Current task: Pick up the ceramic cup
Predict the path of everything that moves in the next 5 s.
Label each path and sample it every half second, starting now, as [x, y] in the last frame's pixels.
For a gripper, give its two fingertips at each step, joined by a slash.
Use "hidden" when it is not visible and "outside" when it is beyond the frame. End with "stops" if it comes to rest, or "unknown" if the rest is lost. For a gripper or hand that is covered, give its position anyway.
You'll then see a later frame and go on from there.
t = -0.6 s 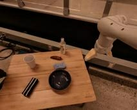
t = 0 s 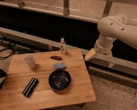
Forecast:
robot's right gripper: [88, 60]/[108, 57] [88, 60]/[108, 57] [88, 60]/[108, 57] [87, 60]/[99, 57] [90, 58]/[93, 58] [87, 57]/[88, 57] [84, 57]/[85, 57] [81, 57]/[81, 57] [78, 57]/[78, 56] [74, 56]/[76, 56] [68, 57]/[76, 54]

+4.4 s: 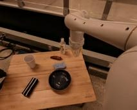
robot's right gripper: [75, 56]/[76, 56] [70, 57]/[77, 54] [57, 55]/[70, 51] [50, 54]/[58, 51] [47, 55]/[57, 51] [44, 55]/[60, 48] [36, 51]/[52, 46] [32, 48]/[48, 43] [31, 52]/[47, 47] [30, 54]/[46, 48] [27, 55]/[43, 49]

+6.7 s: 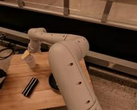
translucent white cup: [30, 61] [30, 61] [30, 61] [30, 61] [30, 61] [30, 61] [30, 61] [29, 63] [27, 60] [26, 59] [25, 58]
robot's right gripper: [24, 61]/[40, 55] [24, 60]/[40, 55] [25, 59]/[40, 55] [26, 60]/[38, 57] [25, 60]/[37, 56] [27, 60]/[38, 56] [28, 61]/[37, 58] [32, 60]/[33, 59] [31, 57]/[32, 56] [30, 56]/[31, 56] [30, 55]/[30, 55]

